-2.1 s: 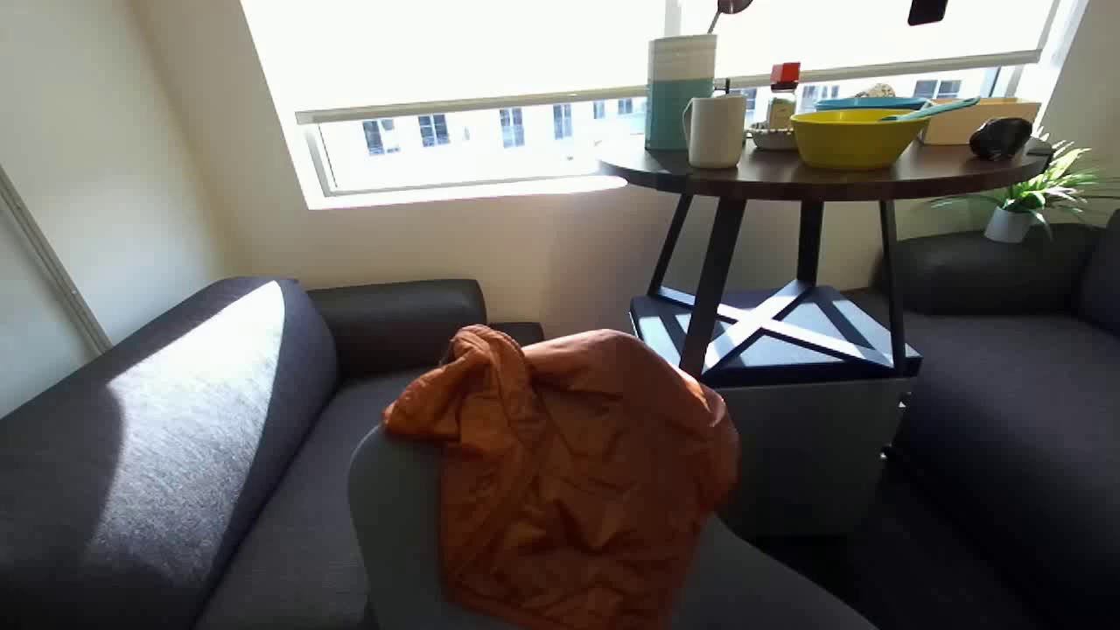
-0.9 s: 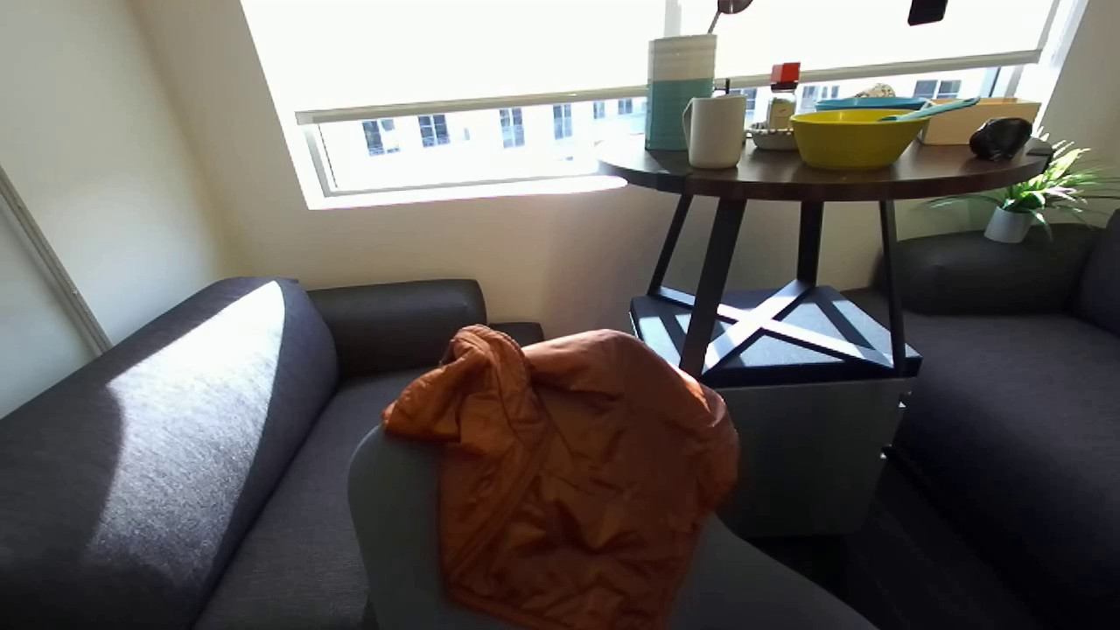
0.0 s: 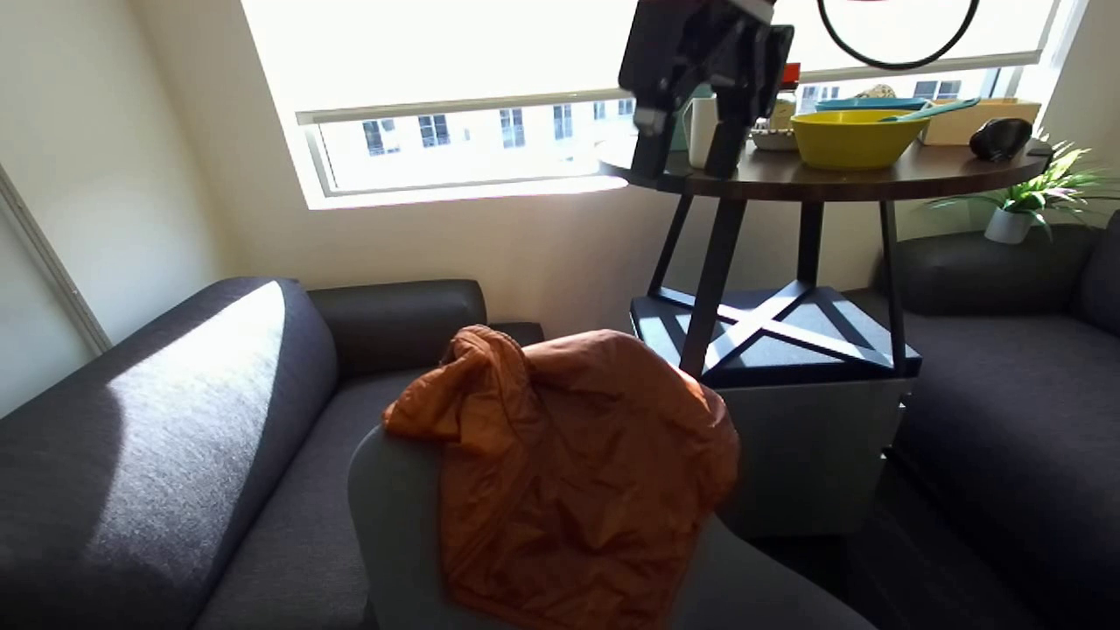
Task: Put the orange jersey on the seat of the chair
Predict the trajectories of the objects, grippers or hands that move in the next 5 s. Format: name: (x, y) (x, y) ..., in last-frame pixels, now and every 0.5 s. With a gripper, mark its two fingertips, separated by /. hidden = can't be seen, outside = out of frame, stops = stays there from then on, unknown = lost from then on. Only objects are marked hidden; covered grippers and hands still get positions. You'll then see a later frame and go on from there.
gripper: (717, 174)/(651, 172) (644, 244)/(594, 273) (630, 257)/(580, 286) (603, 277)/(554, 302) (544, 331)/(500, 351) (524, 326)/(481, 340) (537, 340)/(492, 348) (542, 329)/(497, 316) (533, 333)/(486, 318) (529, 354)/(496, 344) (520, 357)/(499, 350)

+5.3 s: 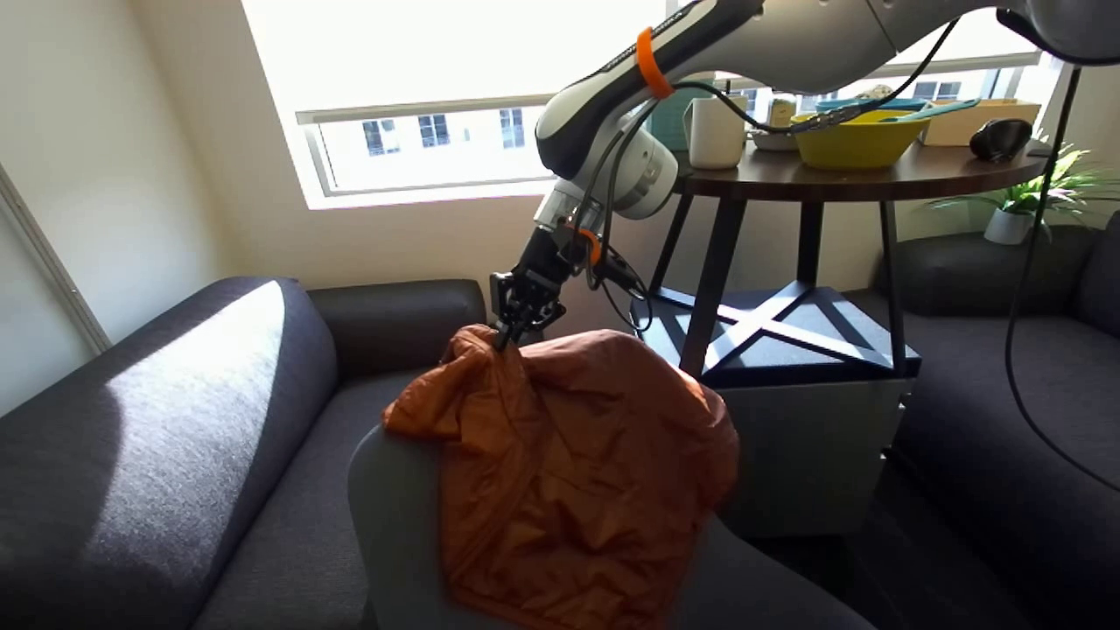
orange quilted jacket: (571, 469) (570, 462) (563, 434) (590, 397) (616, 361) (648, 333) (697, 321) (764, 305) (831, 289) (847, 244) (861, 259)
gripper: (508, 353)/(500, 350) (485, 330)/(484, 330) (466, 226)/(466, 225) (511, 142)/(510, 140) (579, 97)/(578, 96) (675, 2)/(675, 1) (692, 11)/(692, 10) outside outside outside outside

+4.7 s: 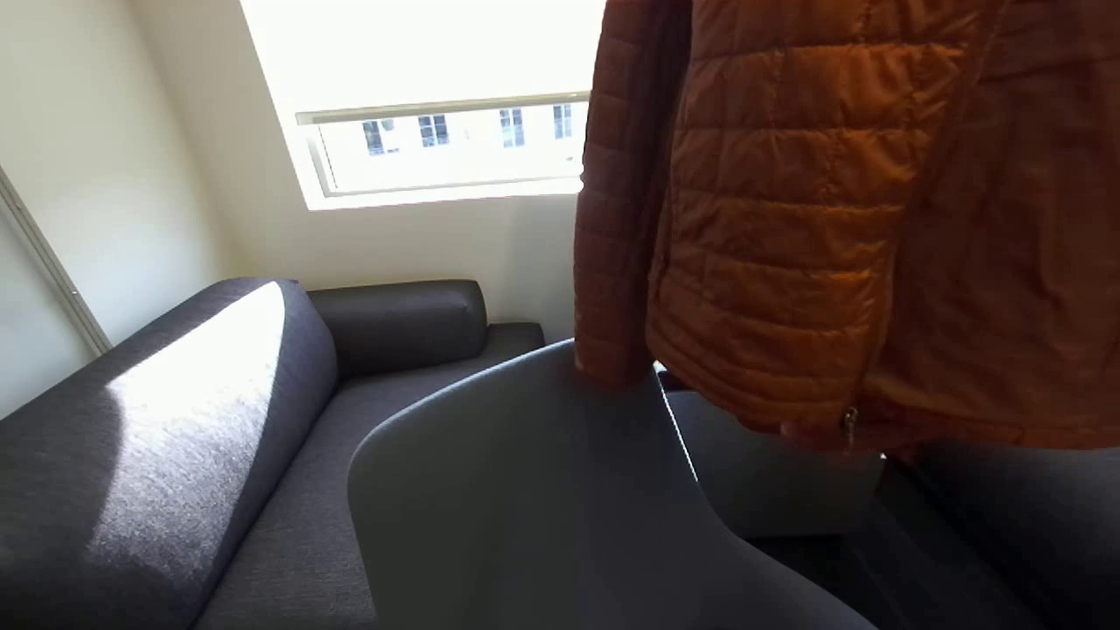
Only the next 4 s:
orange quilted jacket: (851, 220) (870, 293) (868, 322) (790, 320) (829, 336) (880, 381) (697, 472) (674, 528) (658, 556)
gripper: outside outside outside outside outside outside (734, 220)/(737, 220) (710, 360)/(711, 361) (703, 334)/(732, 346)

